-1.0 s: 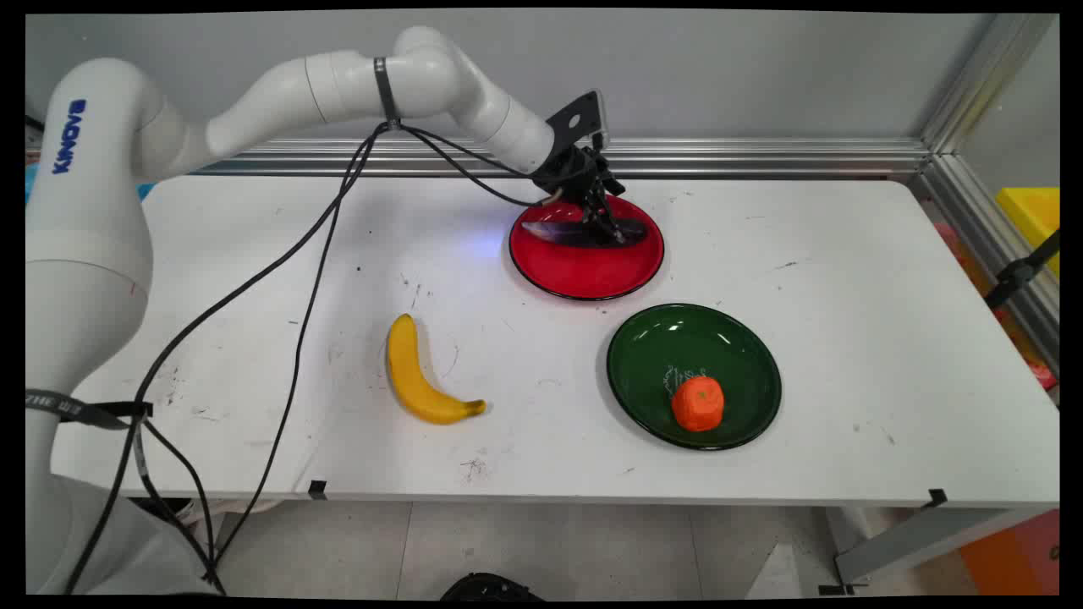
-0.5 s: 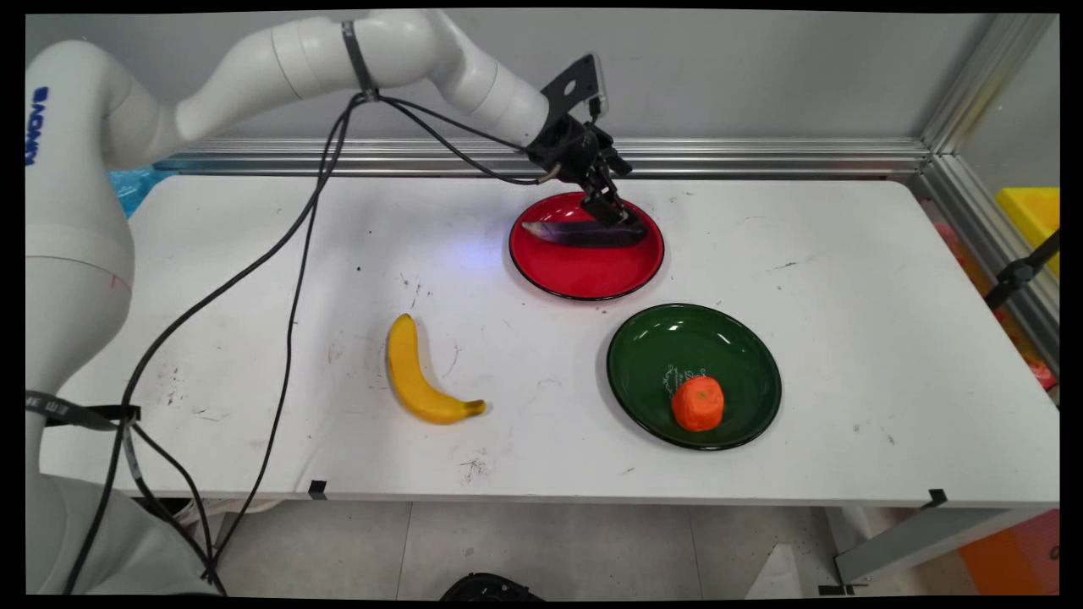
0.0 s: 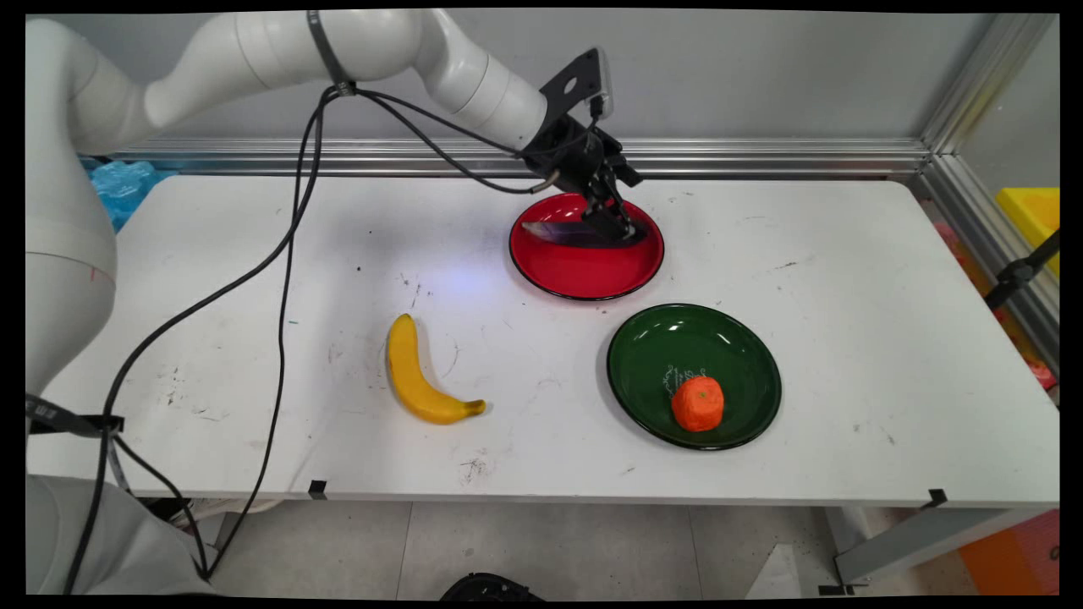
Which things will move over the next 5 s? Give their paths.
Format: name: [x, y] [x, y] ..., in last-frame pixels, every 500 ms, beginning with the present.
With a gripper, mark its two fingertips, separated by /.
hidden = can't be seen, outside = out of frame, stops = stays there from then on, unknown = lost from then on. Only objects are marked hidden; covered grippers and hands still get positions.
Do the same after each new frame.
orange fruit: [697, 404] [697, 404] [697, 404] [697, 404] [697, 404] [697, 404] [697, 404] [698, 405] [704, 408] [707, 374] [671, 315]
black robot gripper: [635, 235]/[640, 181] [646, 278]/[651, 219] [657, 332]/[663, 268] [673, 383]/[677, 314] [687, 410]/[688, 340] [696, 422]/[696, 351] [702, 423]/[702, 355] [708, 428]/[709, 364] [717, 425]/[714, 389] [721, 391]/[717, 356] [681, 329]/[680, 296]

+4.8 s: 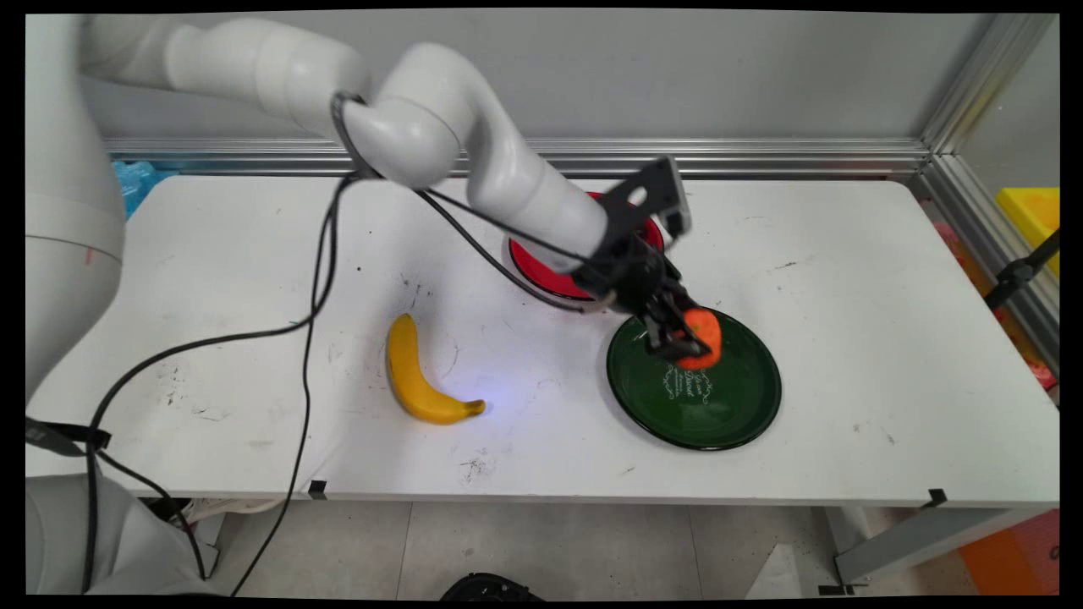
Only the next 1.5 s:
orange fruit: [696, 338] [634, 280] [614, 267] [597, 258]
black robot gripper: [706, 354]/[704, 320] [644, 292]/[644, 259] [623, 278]/[624, 248] [606, 268]/[608, 239]

